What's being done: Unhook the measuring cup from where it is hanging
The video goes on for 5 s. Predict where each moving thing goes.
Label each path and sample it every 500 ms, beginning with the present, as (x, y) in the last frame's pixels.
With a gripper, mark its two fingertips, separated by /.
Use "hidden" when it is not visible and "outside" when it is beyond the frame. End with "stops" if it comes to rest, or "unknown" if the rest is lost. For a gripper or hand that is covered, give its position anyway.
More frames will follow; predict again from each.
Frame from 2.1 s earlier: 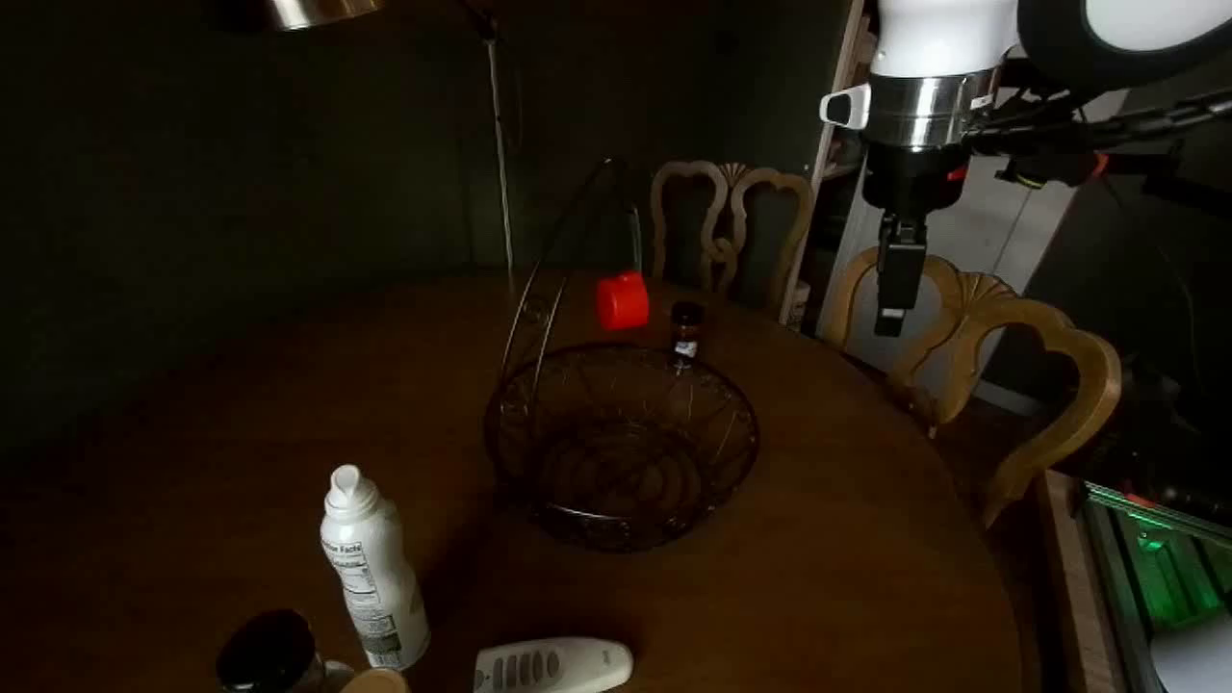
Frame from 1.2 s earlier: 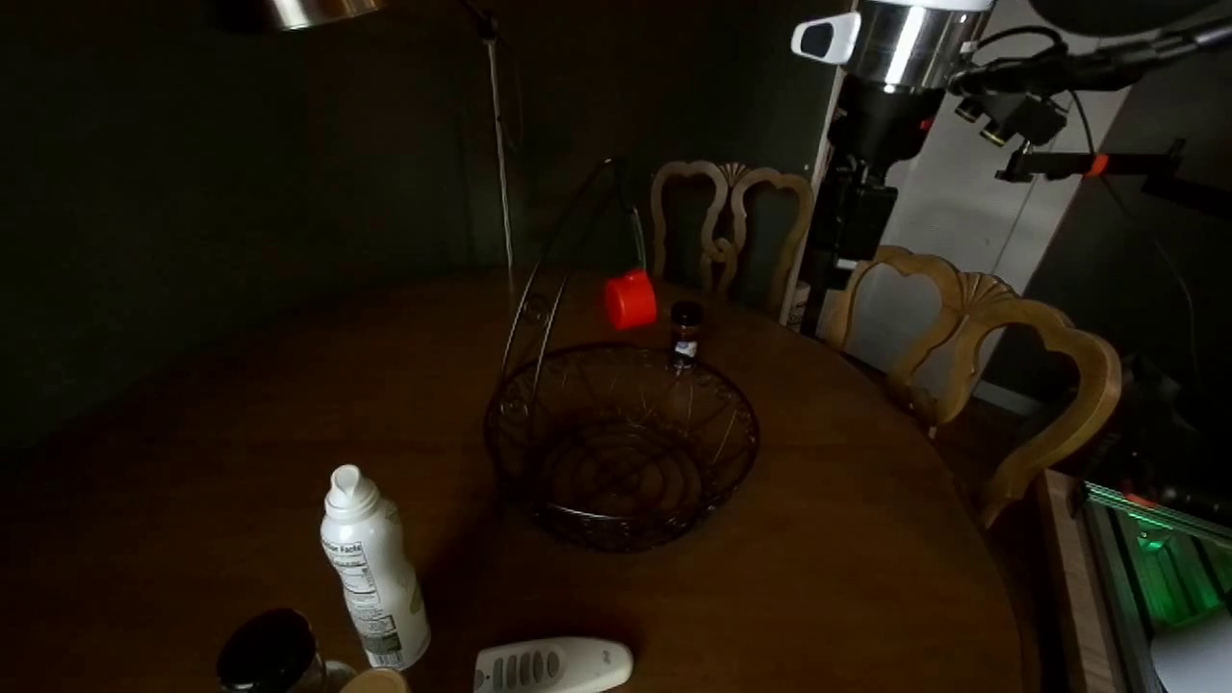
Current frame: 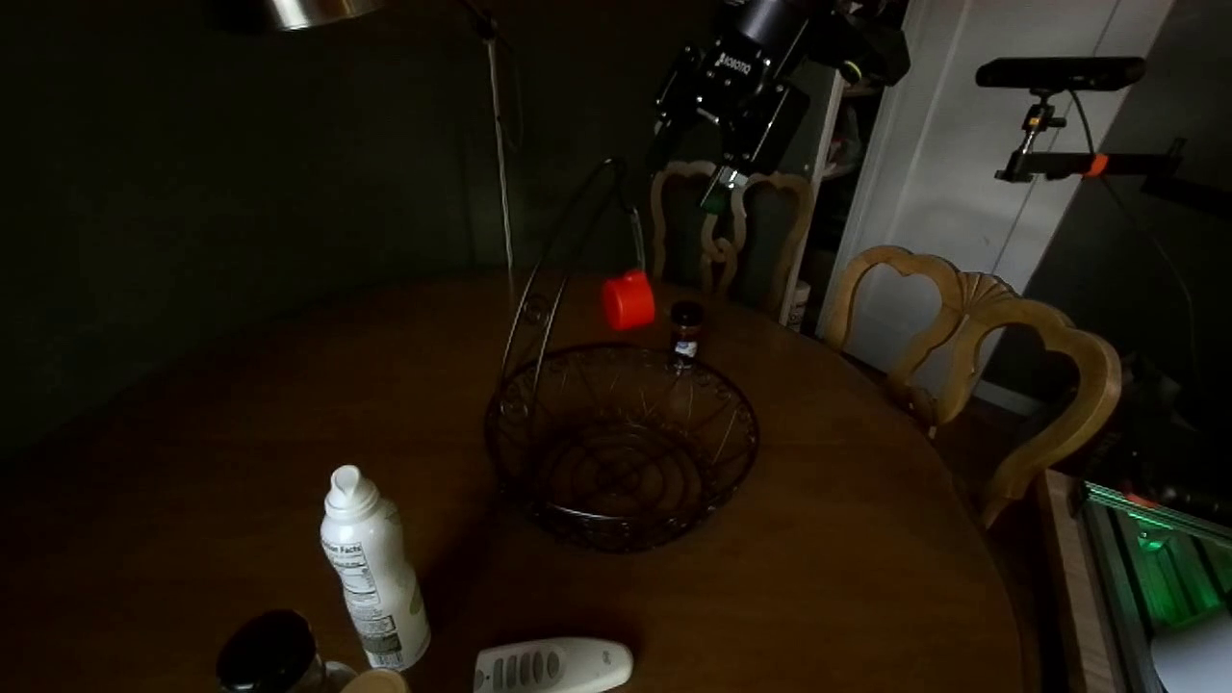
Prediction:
gripper: (655, 170)/(704, 211) (630, 173)/(684, 212) (615, 192)/(669, 229) (618, 198)/(677, 232) (622, 217)/(656, 237) (617, 220)/(643, 236) (615, 221)/(640, 235) (622, 225)/(637, 233) (625, 227)/(636, 232) (617, 220)/(652, 237) (626, 226)/(658, 240)

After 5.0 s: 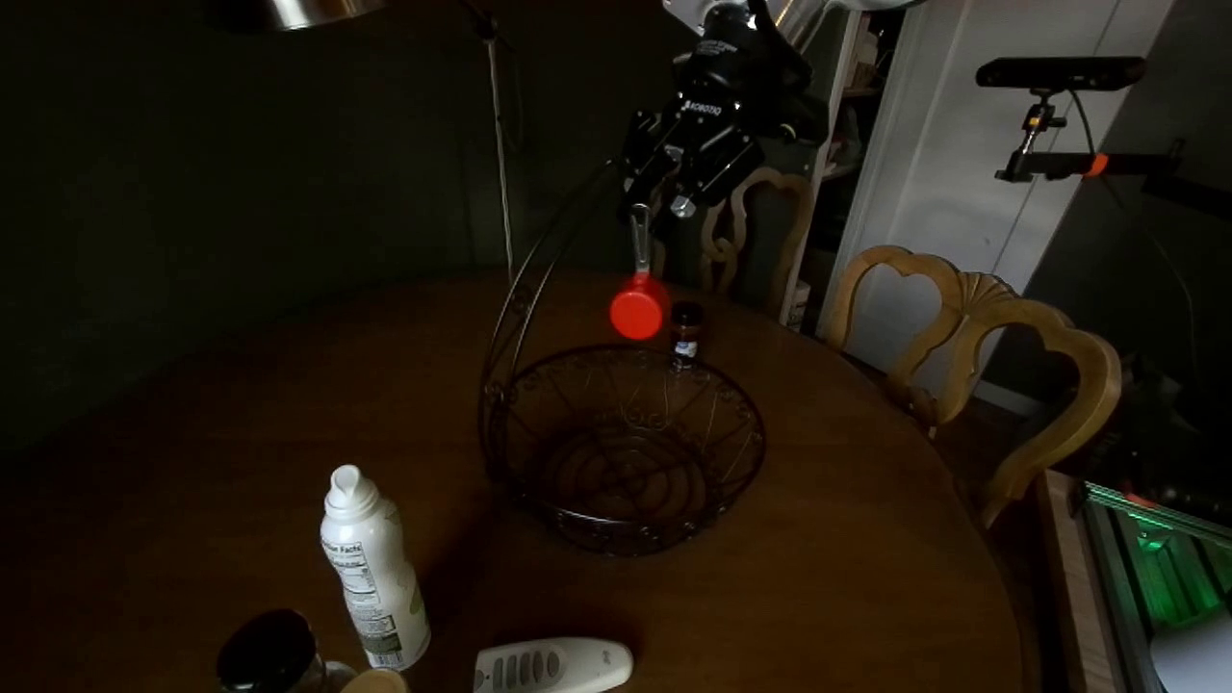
gripper: (626, 226)/(658, 240) (632, 235)/(659, 246) (628, 230)/(664, 246) (620, 228)/(668, 252) (625, 243)/(668, 262) (640, 238)/(682, 254) (649, 246)/(689, 260) (642, 245)/(684, 260) (632, 243)/(675, 257) (627, 256)/(666, 271) (624, 255)/(656, 268)

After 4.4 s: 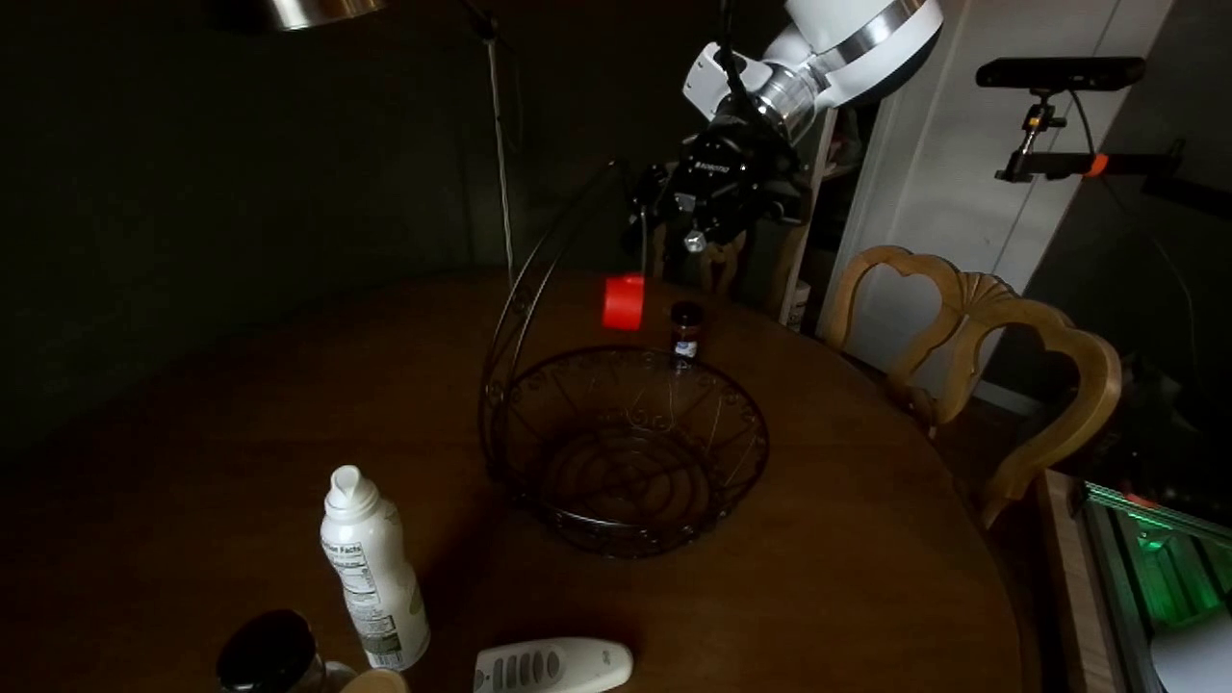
red measuring cup with metal handle: (628, 287) (629, 288) (630, 290) (634, 291) (649, 294) (662, 296) (657, 290) (661, 284) (667, 273) (666, 261) (656, 253)
black wire fruit basket with hook: (622, 420) (622, 420) (622, 420) (622, 420) (622, 420) (622, 420) (623, 420) (628, 422) (639, 422) stops
gripper: (629, 255)/(670, 269) (623, 254)/(654, 268) (630, 249)/(663, 263) (630, 245)/(664, 260) (630, 249)/(667, 267) (638, 248)/(668, 263) (641, 239)/(663, 251) (644, 238)/(656, 245) (651, 234)/(655, 236) (646, 223)/(650, 225) (634, 219)/(637, 222)

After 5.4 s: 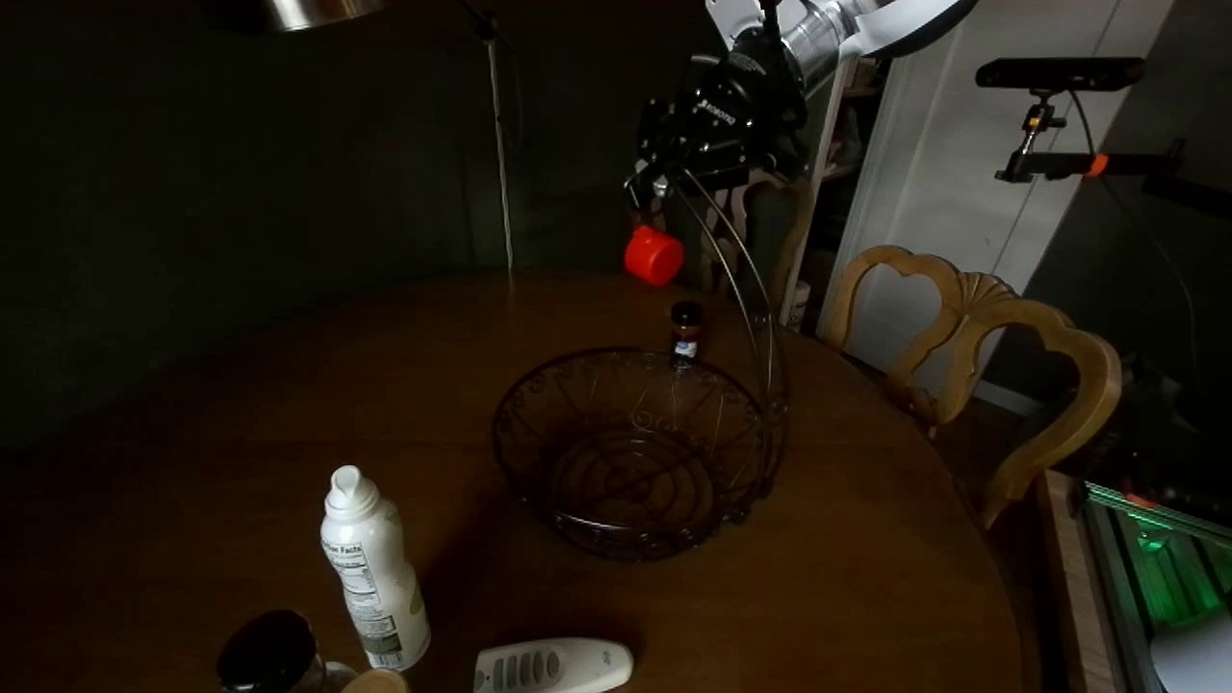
red measuring cup with metal handle: (651, 243) (642, 237) (629, 225) (619, 213) (621, 200) (655, 190) (690, 187) (694, 190) (697, 193) hidden hidden
black wire fruit basket with hook: (639, 420) (630, 412) (616, 399) (606, 392) stops
gripper: (629, 207)/(633, 209) (621, 202)/(624, 205) (604, 192)/(607, 195) (590, 177)/(592, 180) (588, 174)/(590, 177) (630, 152)/(630, 155) (668, 168)/(668, 171) (669, 174)/(669, 177) (666, 156)/(665, 159) (676, 139)/(675, 142) (691, 169)/(690, 172)

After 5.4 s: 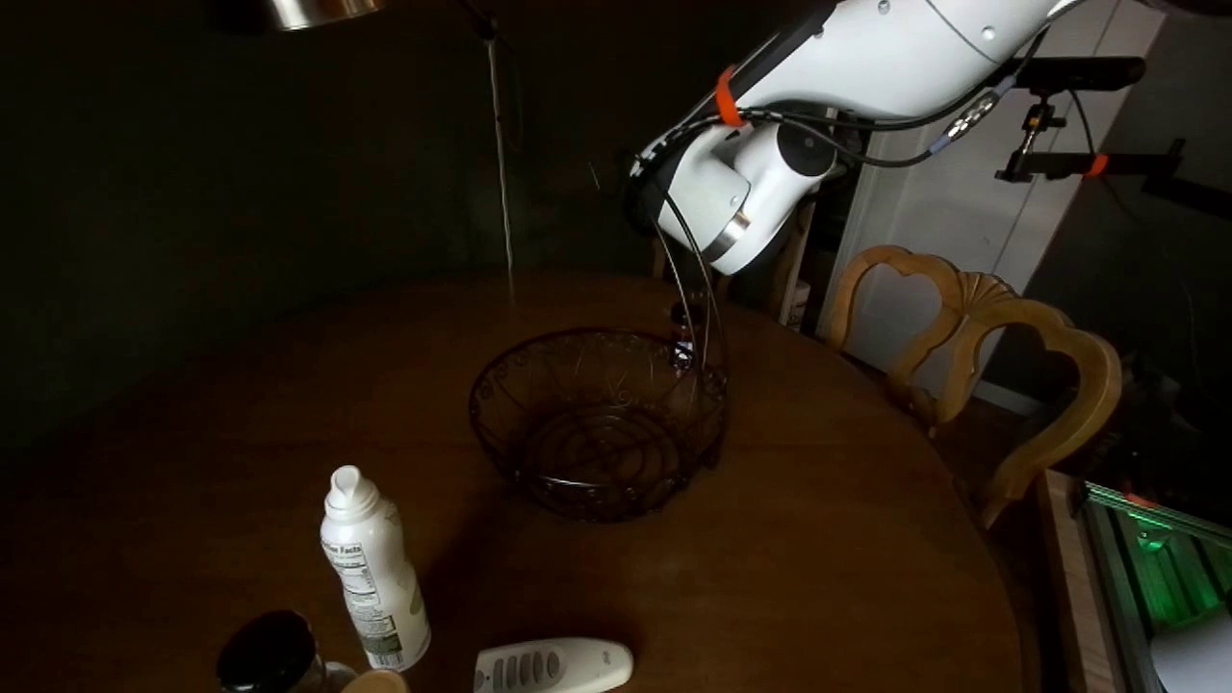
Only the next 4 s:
gripper: (694, 208)/(693, 211) (694, 238)/(693, 241) (696, 262)/(695, 264) (693, 275)/(692, 277) (691, 280)/(690, 282) (693, 271)/(684, 291) (695, 262)/(683, 289) (720, 216)/(704, 262) (737, 234)/(724, 277)

